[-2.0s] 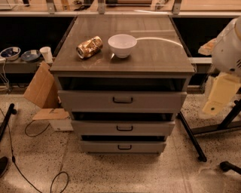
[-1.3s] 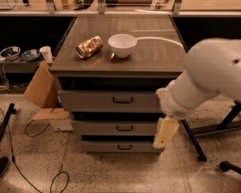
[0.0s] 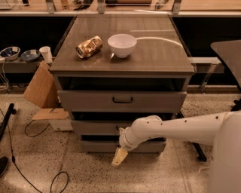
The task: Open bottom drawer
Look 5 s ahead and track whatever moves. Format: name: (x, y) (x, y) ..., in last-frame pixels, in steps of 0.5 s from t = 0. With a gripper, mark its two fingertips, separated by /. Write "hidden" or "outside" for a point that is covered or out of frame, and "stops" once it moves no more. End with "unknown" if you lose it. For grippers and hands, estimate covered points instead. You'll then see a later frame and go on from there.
white robot gripper with yellow fingers: (113, 165)/(120, 129) (112, 167)/(120, 135) (113, 169)/(120, 139) (113, 170)/(119, 142) (108, 168)/(114, 142) (111, 168)/(116, 145) (116, 165)/(119, 147) (118, 161)/(120, 148) (119, 157)/(122, 150) (120, 154)/(122, 150) (120, 152)/(121, 150)

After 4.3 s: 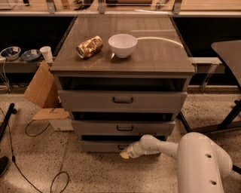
white robot gripper with yellow fingers: (120, 155)/(123, 150) (120, 153)/(121, 150) (119, 151)/(120, 148) (117, 149)/(119, 146) (117, 148)/(118, 146) (119, 148)/(120, 146) (120, 149)/(121, 146) (121, 149)/(122, 147) (121, 151)/(122, 148) (121, 152)/(123, 148) (119, 155)/(123, 148)

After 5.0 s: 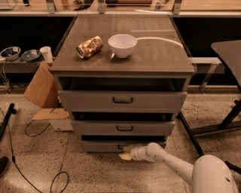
white robot gripper with yellow fingers: (119, 155)/(123, 148) (120, 157)/(125, 149) (121, 159)/(127, 150) (118, 160)/(125, 148) (116, 160)/(122, 147) (115, 157)/(121, 145) (114, 155)/(120, 143) (116, 155)/(122, 144) (116, 156)/(122, 145) stops

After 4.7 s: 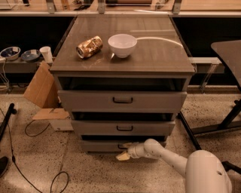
grey drawer with black handle: (124, 144) (124, 145) (124, 145) (124, 145) (123, 146) (123, 146) (123, 147) (123, 147) (123, 148) (123, 150) (122, 151)
white robot gripper with yellow fingers: (116, 157)/(122, 145) (117, 158)/(123, 145) (117, 159)/(123, 146) (117, 160)/(123, 147) (117, 161)/(123, 147) (116, 162)/(123, 149) (116, 164)/(123, 150) (116, 165)/(123, 151) (117, 164)/(123, 153) (119, 164)/(123, 156) (121, 163)/(122, 159)

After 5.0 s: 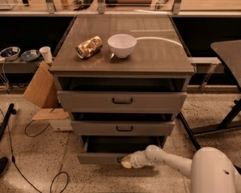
white robot gripper with yellow fingers: (121, 163)/(122, 159) (122, 164)/(123, 160) (122, 165)/(123, 161) (122, 166)/(123, 161) (122, 167)/(123, 162) (122, 168)/(123, 163) (122, 168)/(123, 163) (122, 170)/(123, 165) (122, 171)/(123, 166) (122, 172)/(122, 167) (122, 173)/(122, 168)

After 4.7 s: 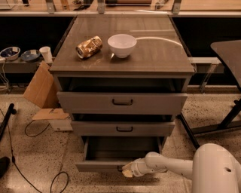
grey drawer with black handle: (122, 155) (122, 156) (122, 156) (122, 157) (122, 157) (122, 158) (122, 158) (122, 159) stops
white robot gripper with yellow fingers: (122, 173)/(122, 167) (122, 174)/(122, 168) (122, 175)/(122, 170) (122, 176)/(122, 171) (122, 176)/(122, 171) (122, 178)/(122, 173) (122, 179)/(122, 174) (122, 180)/(122, 175) (122, 181)/(122, 175) (122, 182)/(122, 176) (122, 183)/(122, 178)

